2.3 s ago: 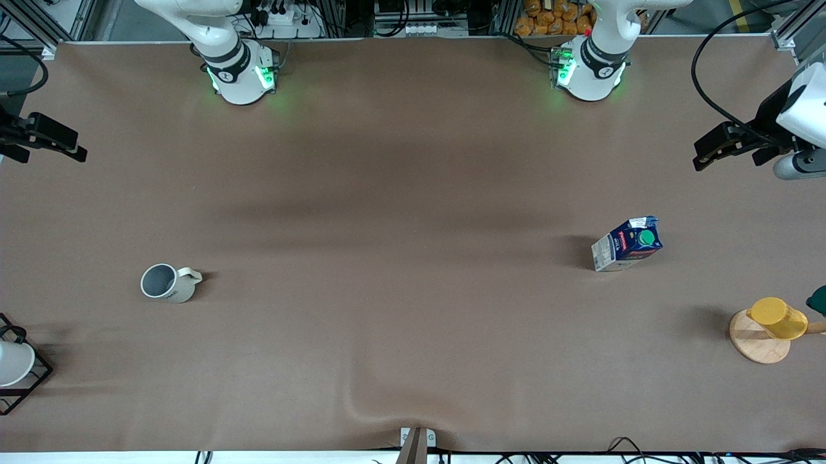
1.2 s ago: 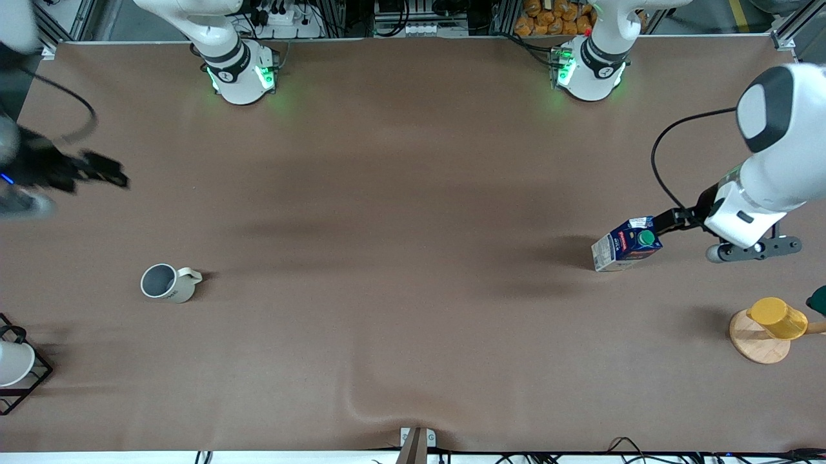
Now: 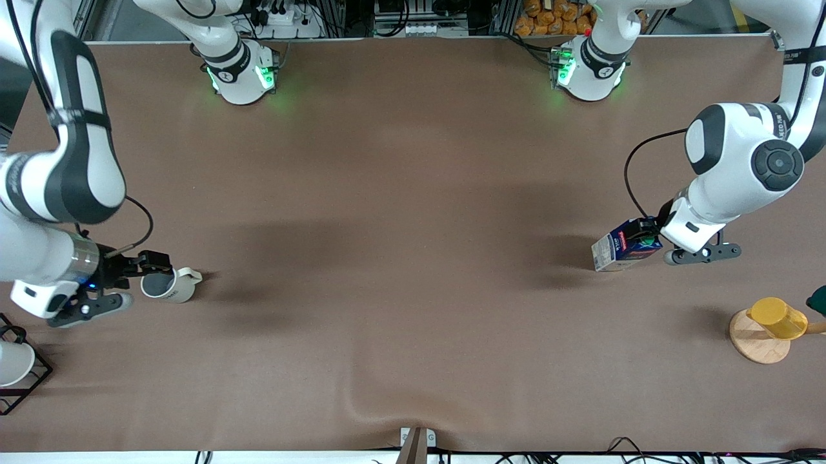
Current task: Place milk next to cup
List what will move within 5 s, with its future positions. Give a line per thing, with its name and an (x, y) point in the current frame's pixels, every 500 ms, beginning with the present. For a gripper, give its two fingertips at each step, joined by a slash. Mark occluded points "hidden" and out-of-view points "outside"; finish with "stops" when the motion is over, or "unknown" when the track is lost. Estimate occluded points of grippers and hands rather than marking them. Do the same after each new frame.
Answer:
grey mug: (169, 284) (169, 284) (169, 284) (171, 283) (175, 282) (214, 282) (258, 280) (349, 257) (383, 250) (418, 242) (417, 245)
blue and white milk carton: (627, 245) (627, 245) (627, 245) (628, 249) (629, 256) (634, 253) (638, 250) (633, 249) (621, 246) (609, 244) (575, 228)
robot's left gripper: (629, 239)/(667, 234) (626, 241)/(657, 237) (629, 244)/(655, 241) (630, 246)/(653, 243) (632, 247)/(653, 245) (635, 248)/(656, 246) (644, 240)/(667, 237) (639, 237)/(662, 236) (631, 236)/(653, 235) (613, 232)/(635, 231) (579, 223)/(601, 221)
robot's right gripper: (128, 283)/(169, 271) (135, 299)/(168, 282) (131, 290)/(160, 271) (147, 291)/(168, 277) (155, 292)/(156, 291) (162, 305)/(164, 304) (245, 296)/(246, 295) (335, 270)/(336, 269) (375, 256)/(377, 255) (400, 245)/(401, 245) (389, 253)/(401, 252)

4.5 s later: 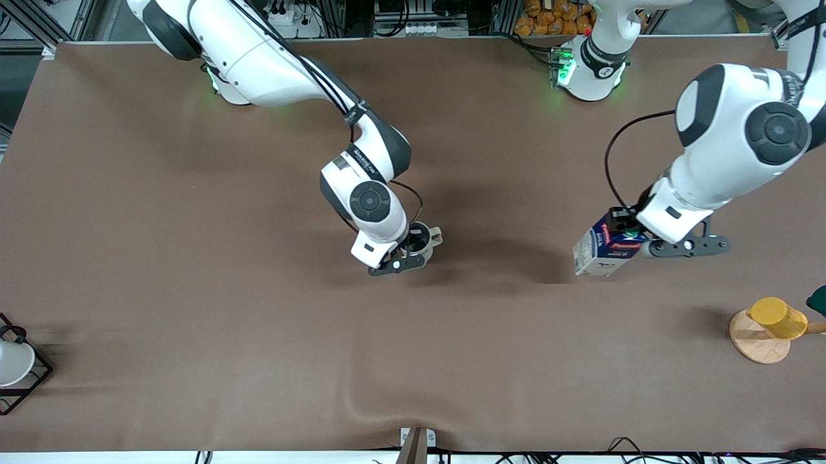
blue and white milk carton: (609, 244) (575, 228) (540, 211) (498, 195) (448, 188) (430, 197) (420, 206) (415, 209) stops
robot's left gripper: (612, 232)/(635, 231) (579, 223)/(601, 221) (565, 206)/(587, 205) (501, 179)/(523, 177) (436, 172)/(455, 169) (421, 183)/(440, 180) (413, 196)/(431, 194) (409, 203)/(427, 201) (404, 206)/(432, 203) (397, 202)/(437, 198) (510, 208)/(556, 193)
robot's right gripper: (400, 245)/(401, 245) (389, 254)/(401, 252) (364, 254)/(402, 250) (242, 252)/(284, 240) (103, 210)/(153, 199) (37, 164)/(90, 160) (49, 147)/(102, 149) (37, 149)/(90, 151) stops

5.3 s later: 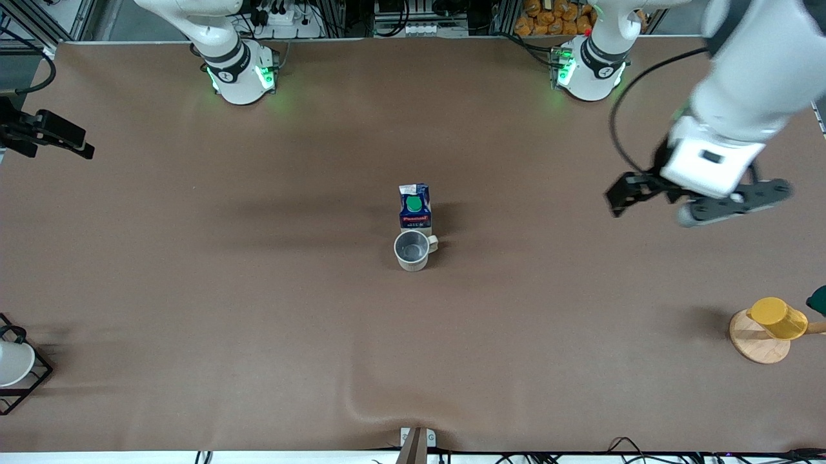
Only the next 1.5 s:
robot's left gripper: (613, 213)/(664, 200) (680, 196)/(734, 188) (690, 177)/(745, 169) (698, 167)/(751, 158)

